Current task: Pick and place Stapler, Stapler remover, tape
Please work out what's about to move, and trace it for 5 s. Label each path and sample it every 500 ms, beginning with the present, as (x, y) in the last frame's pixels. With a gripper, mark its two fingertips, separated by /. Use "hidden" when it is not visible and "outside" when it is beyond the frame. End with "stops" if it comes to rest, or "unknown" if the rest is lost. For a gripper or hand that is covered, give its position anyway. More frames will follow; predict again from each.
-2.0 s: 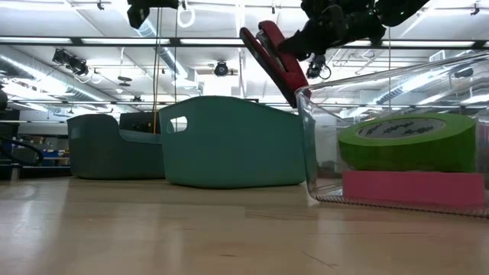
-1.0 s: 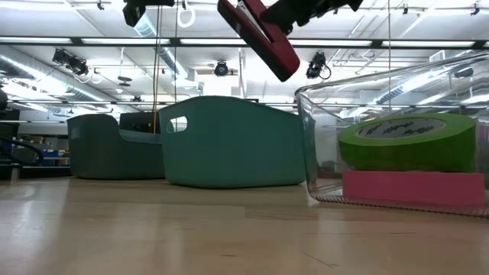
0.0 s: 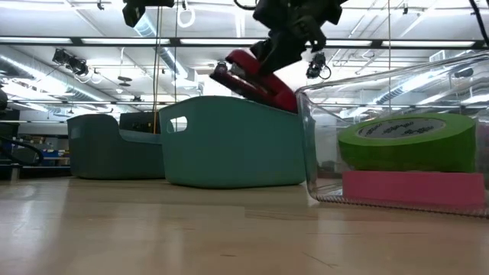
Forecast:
red stapler: (258, 85) (258, 109) hidden hidden hidden hidden hidden hidden hidden hidden hidden
robot's right gripper: (260, 73)/(253, 75) (259, 112)/(251, 111) (262, 125)/(252, 123) (265, 138)/(254, 136) (267, 140)/(251, 137) (261, 117)/(245, 114) (271, 64)/(261, 65) (287, 47)/(280, 53) (303, 84)/(298, 91) (328, 126)/(325, 130) (340, 130)/(343, 128)

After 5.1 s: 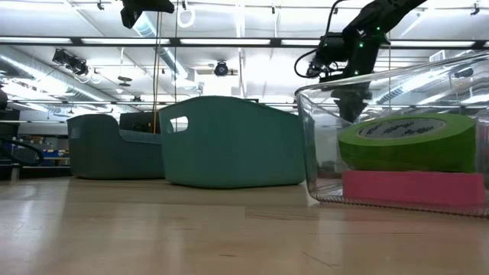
robot's right gripper: (343, 129)/(348, 127) (359, 132)/(369, 131) (364, 133)/(378, 132) (357, 132)/(376, 134) (360, 144)/(385, 146) (366, 162)/(392, 165) (365, 169)/(390, 171) (369, 169)/(385, 171) (372, 169)/(380, 170) stops

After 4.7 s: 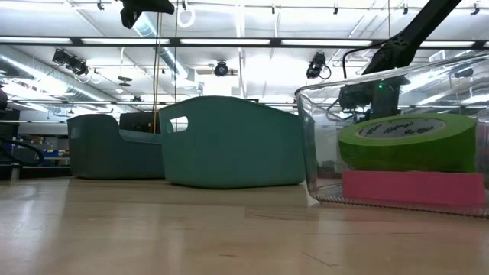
robot's right gripper: (372, 169)/(380, 170) (370, 165)/(377, 166) (366, 149)/(373, 151) (366, 152)/(374, 154) (367, 167)/(383, 168) (369, 167)/(381, 168) (369, 161)/(381, 163) (361, 141)/(369, 141) (348, 130)/(358, 131) (359, 151)/(371, 149) (363, 166)/(373, 163)

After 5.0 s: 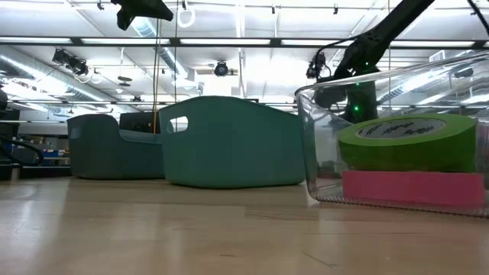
small metal staple remover: hidden hidden hidden hidden hidden hidden hidden (307, 69) (295, 35) (285, 6) hidden
robot's left gripper: (172, 18)/(173, 17) (172, 19)/(173, 18) (172, 19)/(173, 17) (172, 19)/(173, 17) (172, 19)/(173, 17) (172, 19)/(173, 17) (172, 18)/(173, 17) (174, 15)/(174, 14) (178, 6)/(179, 5) (205, 10)/(206, 8) (235, 10)/outside
robot's right gripper: (363, 166)/(373, 163) (364, 174)/(375, 171) (362, 175)/(371, 173) (364, 175)/(368, 174) (366, 174)/(367, 174) (366, 170)/(366, 170) (359, 141)/(359, 141) (322, 87)/(322, 87) (297, 29)/(297, 29) outside outside

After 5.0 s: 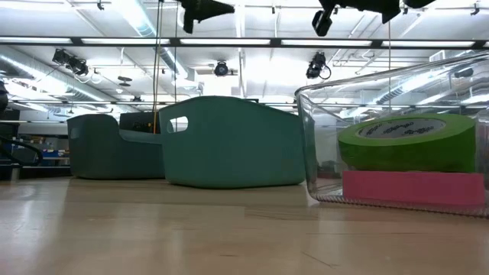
robot's left gripper: (235, 10)/outside outside outside outside outside outside outside outside outside outside outside

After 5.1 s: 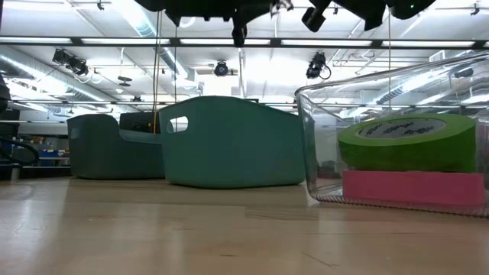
small metal staple remover: (281, 5) (264, 48) (237, 71) (196, 85) (162, 105) (142, 125) (127, 138) hidden hidden hidden hidden
robot's left gripper: (279, 4)/outside (265, 49)/(266, 45) (244, 70)/(245, 67) (198, 80)/(200, 78) (161, 101)/(163, 101) (134, 124)/(136, 124) (121, 132)/(123, 133) (118, 130)/(126, 134) (141, 113)/(154, 114) (163, 97)/(175, 96) (164, 96)/(176, 96)
robot's right gripper: outside outside outside outside outside/(290, 3) (292, 1)/(289, 14) (292, 1)/(289, 14) (292, 1)/(289, 14) (291, 10)/(288, 22) (291, 43)/(292, 53) (328, 71)/(334, 74)

